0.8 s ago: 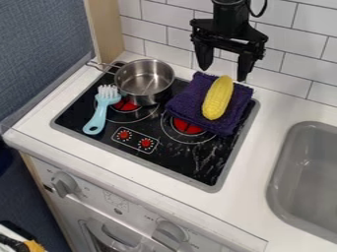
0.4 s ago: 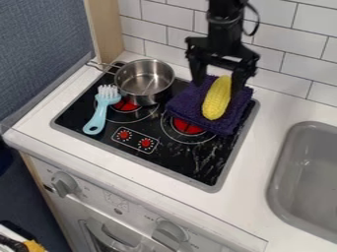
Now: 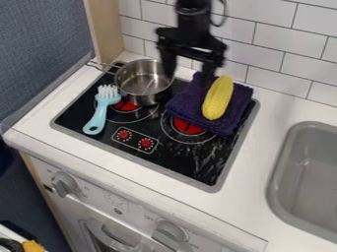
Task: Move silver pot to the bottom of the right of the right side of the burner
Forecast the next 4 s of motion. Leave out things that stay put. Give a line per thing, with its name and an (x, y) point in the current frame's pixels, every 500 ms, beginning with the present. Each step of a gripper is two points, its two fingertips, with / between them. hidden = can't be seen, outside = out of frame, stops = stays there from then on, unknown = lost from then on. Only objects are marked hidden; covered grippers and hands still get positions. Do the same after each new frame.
silver pot: (143, 82) (143, 81) (142, 81) (140, 80) (152, 55) (176, 80) (185, 130) (189, 149) (191, 150)
robot gripper: (168, 76)/(205, 87) (146, 82)/(177, 89) (155, 90)/(173, 94) (161, 94)/(168, 97) (177, 67)/(184, 69) (208, 97)/(215, 101) (215, 151)/(223, 155) (215, 174)/(224, 178) (216, 176)/(225, 180)

